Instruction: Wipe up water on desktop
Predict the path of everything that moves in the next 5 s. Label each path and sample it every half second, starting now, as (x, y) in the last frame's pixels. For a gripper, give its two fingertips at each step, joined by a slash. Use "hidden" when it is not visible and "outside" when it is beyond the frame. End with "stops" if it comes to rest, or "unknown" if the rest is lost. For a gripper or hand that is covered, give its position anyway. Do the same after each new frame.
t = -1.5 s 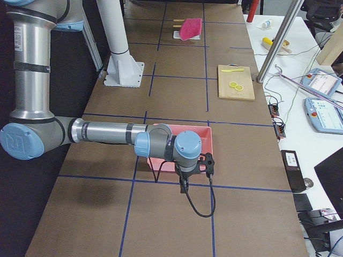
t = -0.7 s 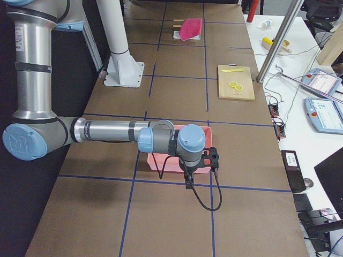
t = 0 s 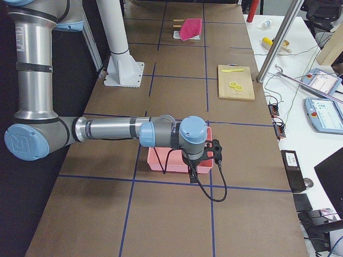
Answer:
pink cloth: (191, 28) (191, 28) (191, 28) (191, 28) (191, 28) (191, 26) (196, 24) (202, 20) (206, 20) (206, 26) (204, 36)
robot's left gripper: (195, 0)/(194, 3) (194, 13)/(194, 16) (194, 18)/(194, 21) (194, 20)/(194, 21) (194, 21)/(194, 21) (194, 19)/(194, 19) (198, 10)/(198, 10) (207, 5)/(207, 5) (209, 13)/(209, 13) (209, 19)/(209, 19) (206, 28)/(206, 28)
robot's right gripper: (190, 159)/(192, 179) (192, 156)/(195, 175) (193, 155)/(196, 174) (194, 154)/(197, 173) (195, 153)/(198, 172) (195, 152)/(199, 171) (196, 146)/(199, 165) (209, 122)/(215, 139) (217, 86)/(223, 100) (205, 57)/(211, 68) (194, 47)/(201, 57)

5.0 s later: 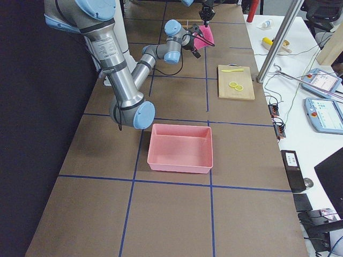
pink cloth: (204, 37) (200, 45) (196, 53) (193, 53) (191, 53) (190, 52) (188, 55) (186, 58) (178, 66) (171, 75) (168, 84)
robot's left gripper: (205, 29)/(206, 29) (201, 39)/(202, 39) (200, 41)/(200, 42) (196, 44)/(197, 44) (195, 43)/(195, 43) (195, 43)/(195, 43) (194, 43)/(196, 43) (195, 34)/(204, 35) (197, 22)/(205, 24) (196, 12)/(200, 16) (194, 4)/(196, 9)
robot's right gripper: (193, 47)/(200, 57) (185, 44)/(193, 53) (180, 45)/(188, 53) (180, 46)/(188, 53) (180, 46)/(188, 53) (184, 49)/(185, 50) (185, 49)/(185, 49) (185, 49)/(185, 49) (182, 55)/(182, 55) (175, 64)/(175, 64) (169, 73)/(169, 73)

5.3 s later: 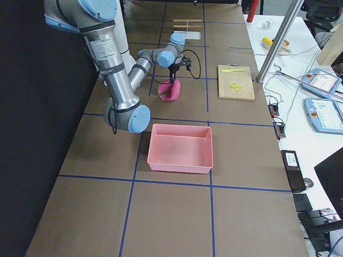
pink cloth: (169, 90) (178, 97) (187, 105) (193, 110) (182, 102) (171, 94) (181, 99) (192, 105) (196, 101) (198, 104) (193, 125)
robot's left gripper: (193, 2)/(195, 7) (192, 1)/(194, 6) (192, 1)/(194, 6) outside/(193, 3) outside stops
robot's right gripper: (171, 82)/(171, 83) (189, 99)/(189, 99) (202, 109)/(202, 109) (196, 105)/(196, 105) (181, 95)/(181, 96) (168, 89)/(168, 89) (175, 91)/(174, 92) (191, 100)/(191, 101) (199, 94)/(199, 95) (200, 90)/(200, 90) (191, 111)/(191, 111)

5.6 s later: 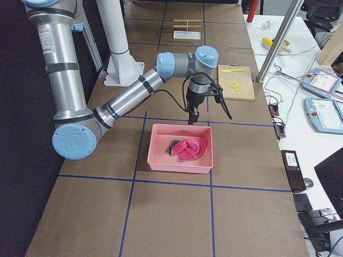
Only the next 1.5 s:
robot's right gripper: (188, 113)/(190, 122) (188, 136)/(191, 154) (189, 156)/(192, 176) (189, 159)/(191, 179)

